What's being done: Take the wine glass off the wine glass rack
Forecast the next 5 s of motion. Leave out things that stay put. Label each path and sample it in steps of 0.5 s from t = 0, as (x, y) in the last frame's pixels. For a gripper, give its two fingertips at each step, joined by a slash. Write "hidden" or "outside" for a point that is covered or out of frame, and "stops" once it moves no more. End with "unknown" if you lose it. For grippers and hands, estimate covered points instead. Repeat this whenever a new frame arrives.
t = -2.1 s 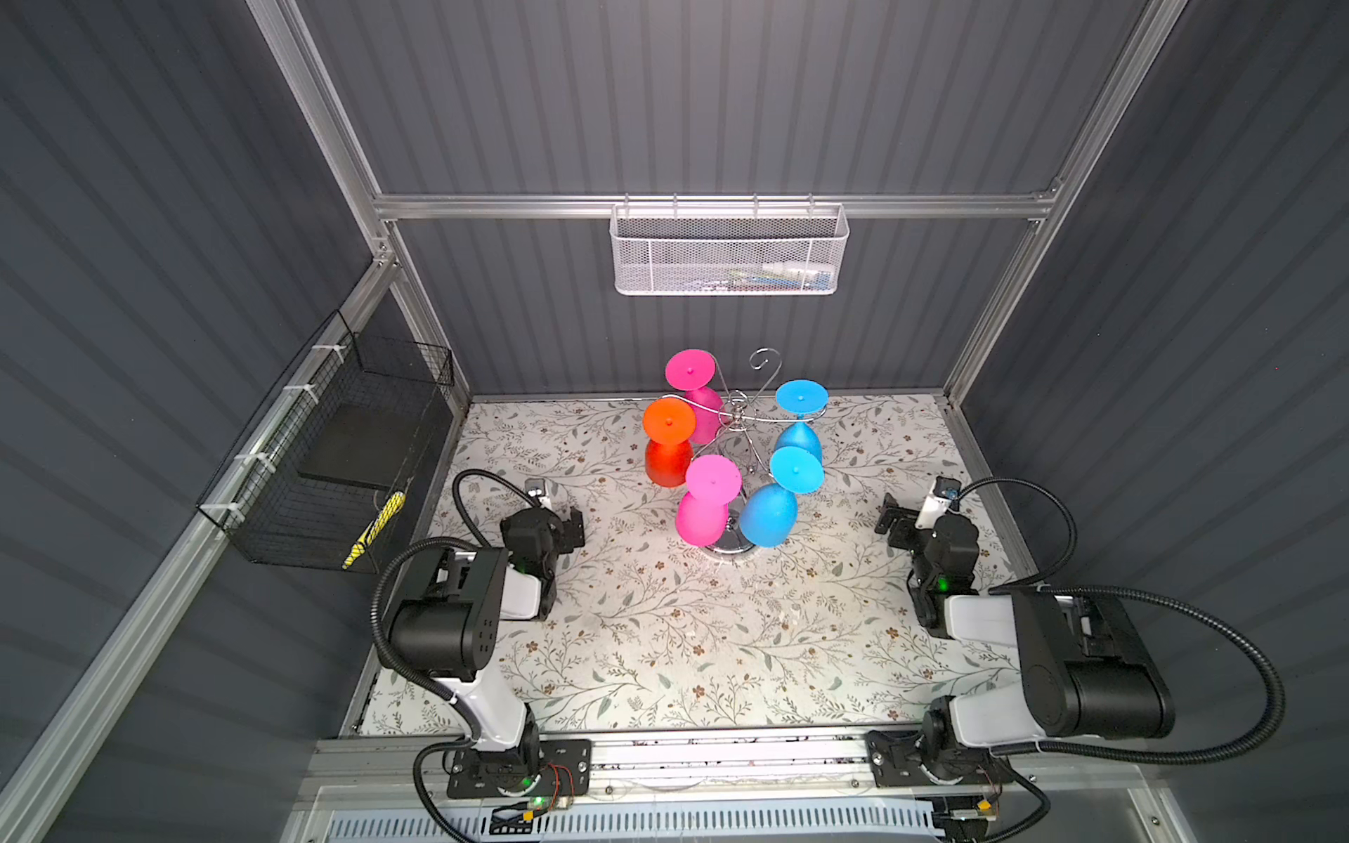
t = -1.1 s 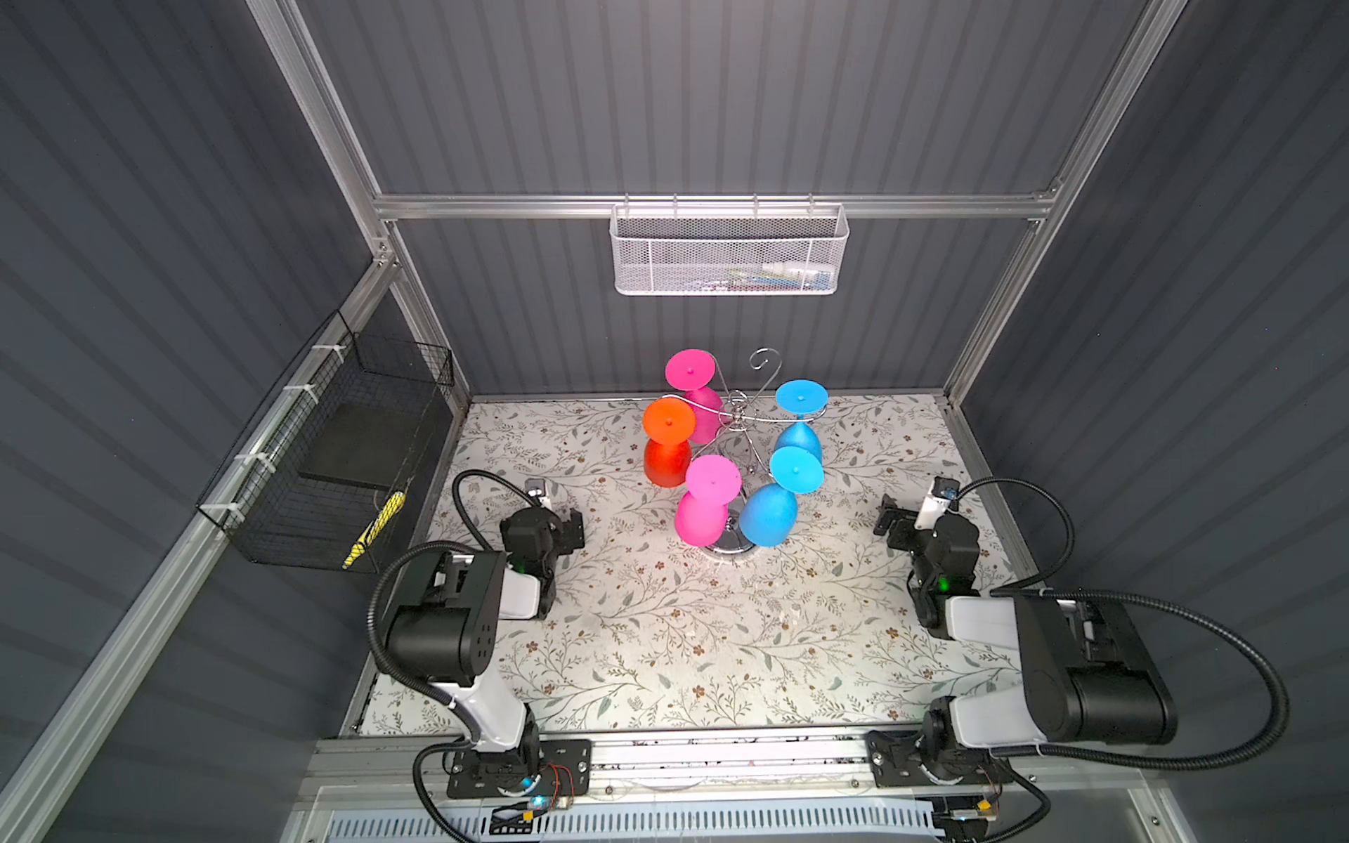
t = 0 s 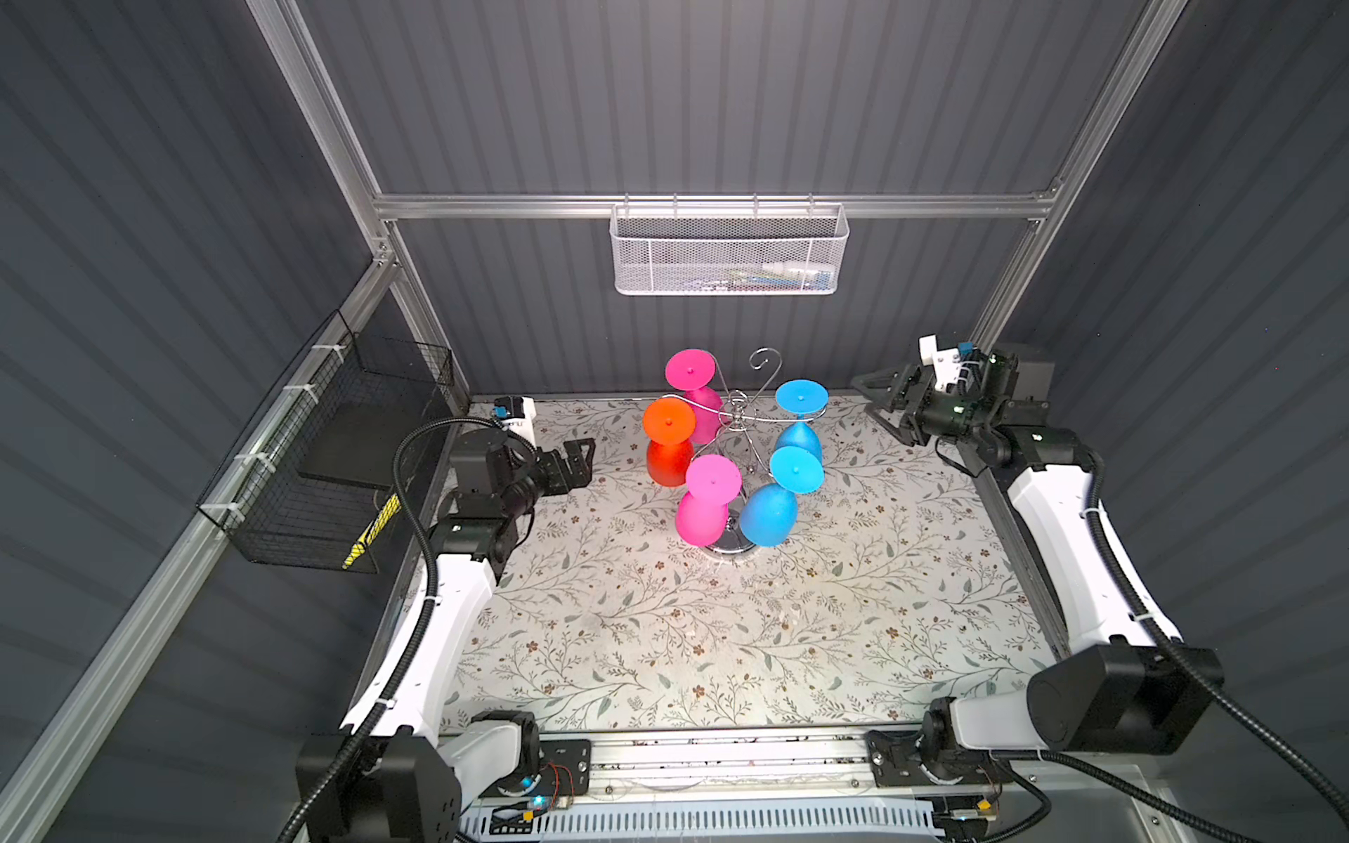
blue wine glass: (799, 424) (799, 424) (799, 424) (799, 424) (798, 416) (801, 412) (812, 415) (807, 423) (795, 417) (790, 407) (788, 398)
robot's right gripper: (852, 382)/(864, 408) (817, 377)/(821, 395) (816, 377)/(819, 387) (813, 383)/(813, 387) (813, 379)/(813, 381) (821, 369)/(821, 370) (835, 374)/(836, 376) (830, 384)/(830, 386) (813, 378)/(813, 380) (805, 363)/(806, 365) (804, 350)/(804, 351)

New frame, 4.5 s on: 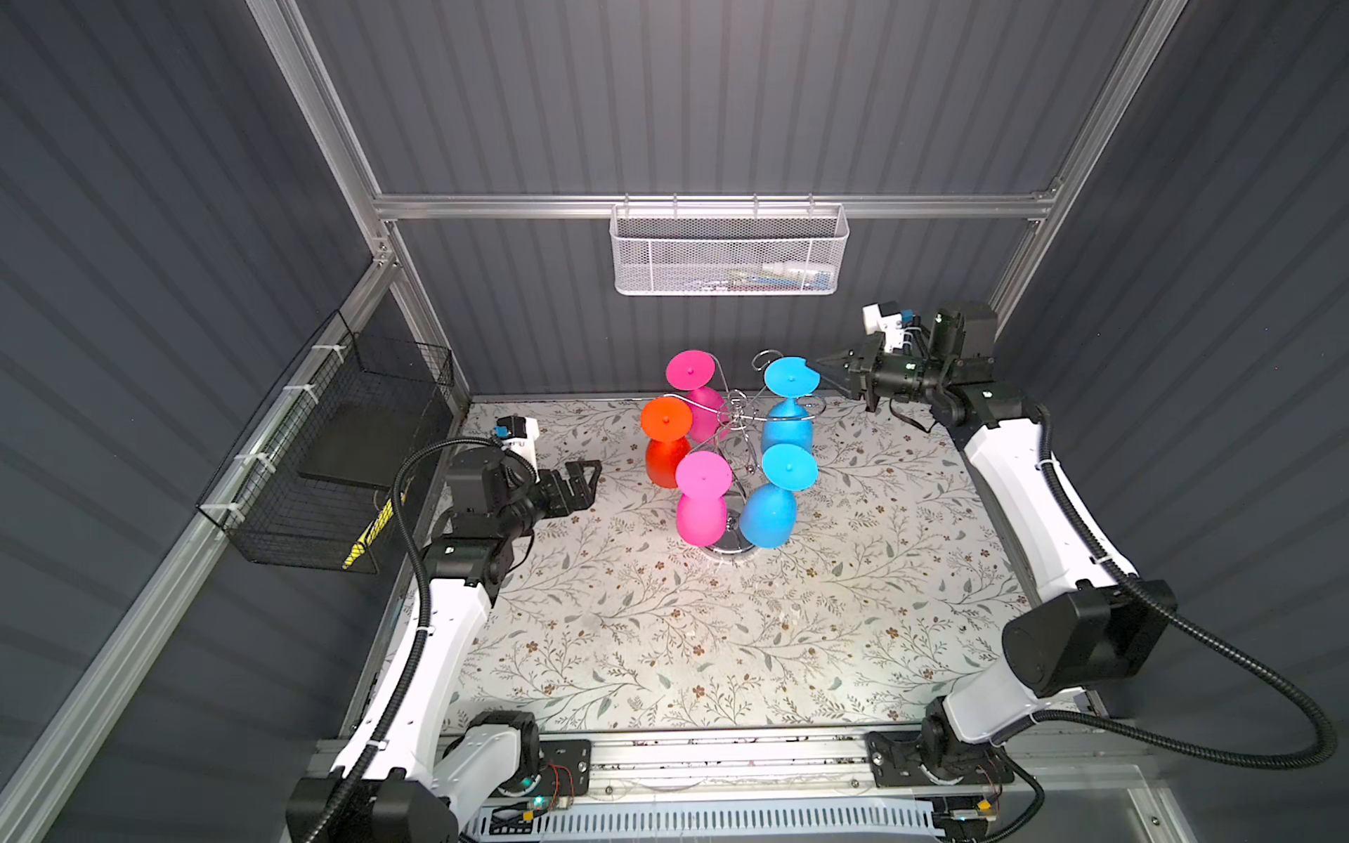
blue wine glass: (790, 407) (788, 398) (816, 387) (843, 359) (835, 352) (812, 359) (801, 360) (802, 359) (798, 355) (788, 343) (757, 326)
robot's left gripper: (553, 473)/(599, 466) (552, 475)/(599, 467) (549, 464)/(596, 456) (571, 399)/(606, 386) (670, 366)/(683, 342) (759, 377)/(766, 357) (797, 397)/(802, 381) (813, 405)/(815, 397) (816, 408)/(817, 406) (811, 398)/(811, 396) (775, 373)/(778, 374)
robot's right gripper: (805, 363)/(806, 365) (804, 350)/(804, 351) (833, 345)/(833, 347) (861, 319)/(861, 320) (868, 332)/(869, 331) (822, 390)/(823, 387) (821, 427)/(821, 423) (815, 439)/(815, 435) (816, 440)/(817, 437) (809, 484)/(830, 399) (836, 424)/(894, 360)

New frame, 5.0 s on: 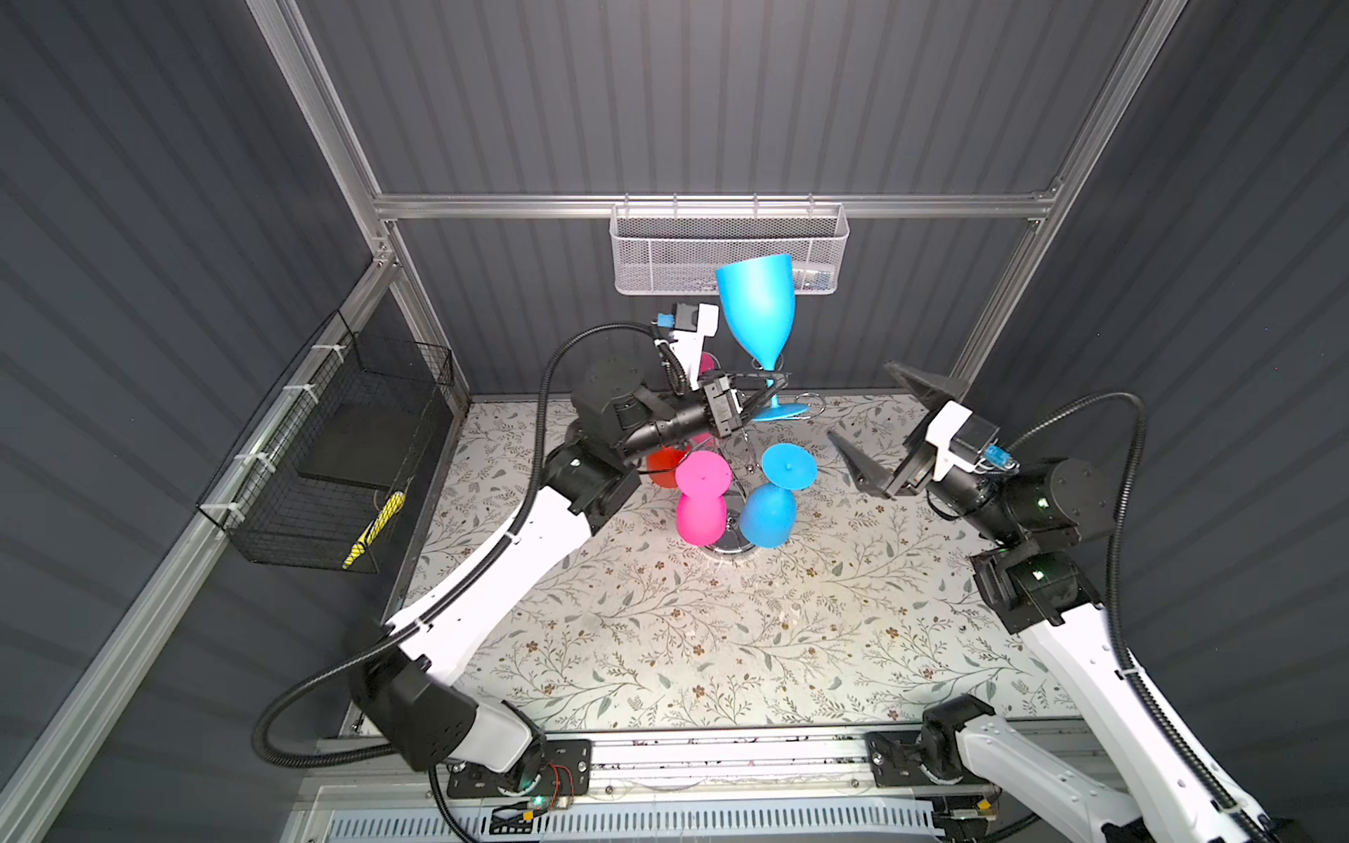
blue wine glass: (761, 327) (708, 320) (719, 388) (717, 389) (716, 393) (713, 397) (716, 378) (775, 310) (836, 372) (864, 420) (841, 449)
robot's left gripper: (781, 377)/(784, 377) (688, 366)/(694, 370) (674, 398)/(677, 404) (674, 394)/(676, 400) (676, 394)/(678, 400) (672, 400)/(674, 406) (645, 372)/(679, 432) (593, 379)/(660, 435) (597, 404)/(663, 454) (601, 413)/(666, 460) (604, 418)/(669, 463)
robot's right gripper: (830, 433)/(884, 365) (924, 340)/(983, 341) (834, 334)/(862, 344) (789, 377)/(797, 385) (766, 398)/(772, 404) (760, 404)/(761, 404) (750, 392)/(751, 392) (845, 299)/(845, 300) (968, 341)/(971, 341) (886, 410)/(888, 410) (865, 433)/(867, 433)

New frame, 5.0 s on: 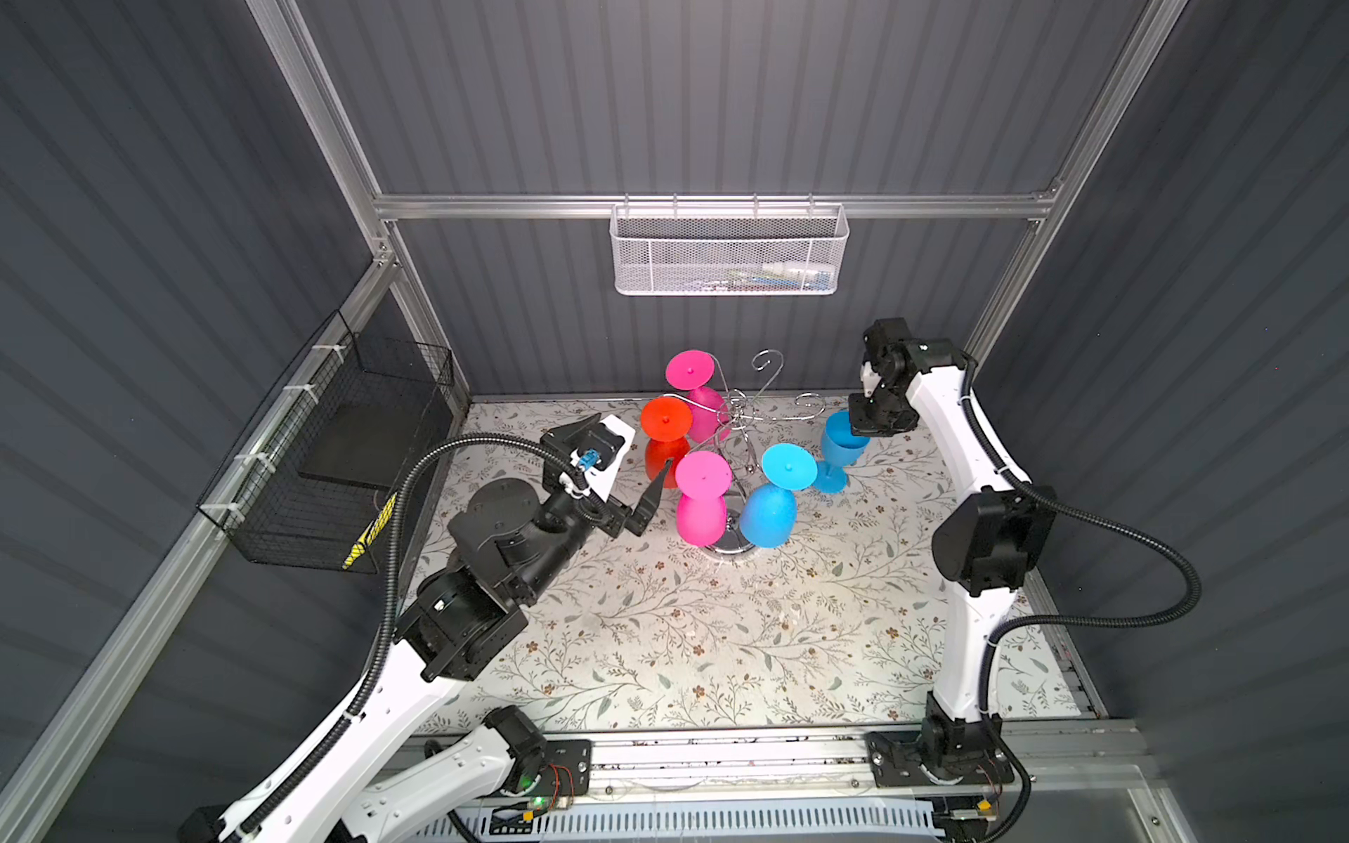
robot's left gripper: (604, 418)/(669, 463) (607, 419)/(671, 463) (608, 424)/(671, 468) (606, 425)/(669, 467) (606, 424)/(670, 464) (595, 416)/(663, 447) (582, 352)/(654, 377) (565, 339)/(606, 332) (632, 368)/(638, 349) (664, 377)/(668, 364) (666, 374)/(668, 367)
robot's right gripper: (865, 433)/(867, 433) (862, 444)/(864, 444) (862, 447)/(864, 447) (856, 447)/(871, 447) (851, 440)/(881, 440) (852, 403)/(908, 408) (874, 422)/(927, 430) (869, 461)/(916, 474) (865, 466)/(910, 480) stops

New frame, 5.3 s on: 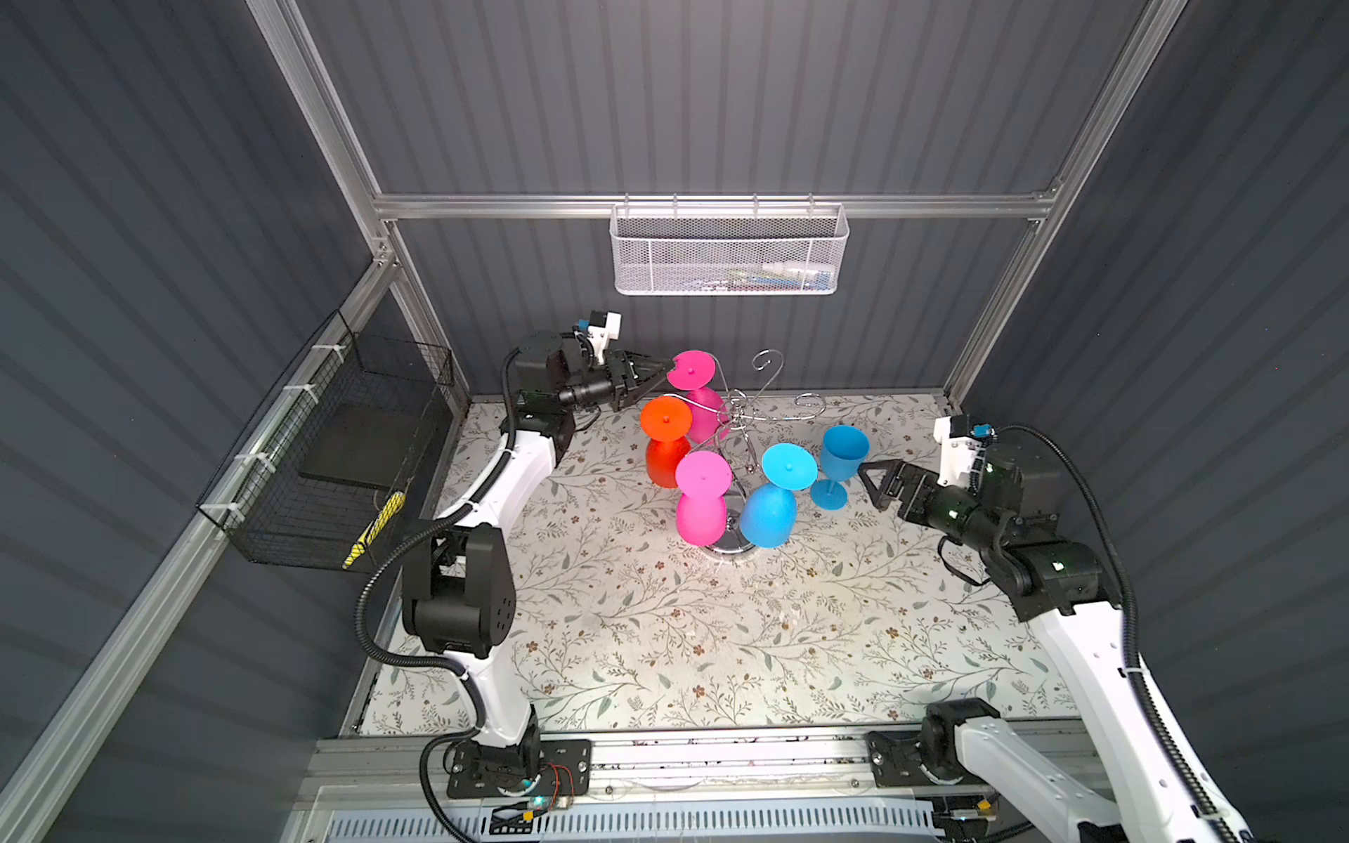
pink wine glass: (696, 394) (695, 392) (694, 386) (694, 380) (694, 374) (696, 368) (703, 366) (712, 371) (710, 386) (703, 392) (674, 388)
robot's left gripper: (671, 369)/(673, 363) (674, 373)/(674, 370) (674, 366)/(674, 366) (673, 361)/(673, 360) (675, 353)/(675, 352) (674, 346)/(675, 346) (687, 343)/(687, 343) (693, 351)/(693, 351) (692, 363)/(692, 363) (686, 370)/(686, 370) (655, 366)/(655, 365)

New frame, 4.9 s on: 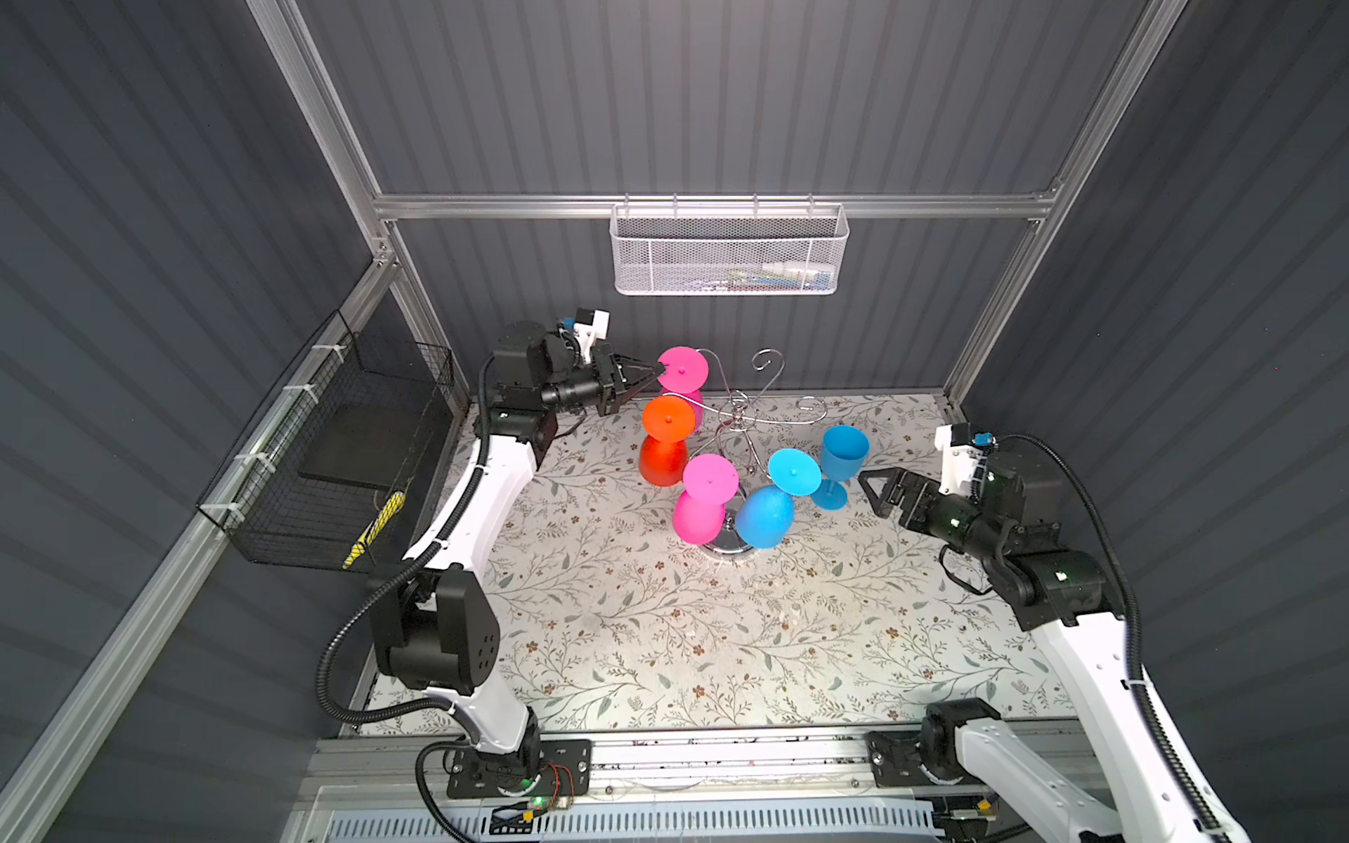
pink wine glass: (681, 390) (647, 381) (630, 352) (689, 295) (772, 327) (809, 344) (820, 346) (822, 349) (823, 352) (828, 354) (839, 354)
robot's left gripper: (662, 368)/(662, 368) (629, 361)/(629, 361) (616, 337)/(616, 336) (686, 302)/(687, 302) (784, 383)/(784, 384) (813, 427)/(813, 428) (820, 428)/(820, 429) (823, 435)/(823, 437) (824, 435)/(824, 437) (806, 402)/(823, 451) (711, 358)/(759, 399)
robot's right gripper: (862, 476)/(905, 490) (864, 474)/(907, 490) (858, 432)/(897, 450) (848, 354)/(871, 364) (849, 345)/(861, 350) (827, 391)/(841, 393) (819, 403)/(834, 403) (820, 402)/(829, 402) (817, 406)/(823, 405) (820, 406)/(824, 406) (839, 403)/(844, 399)

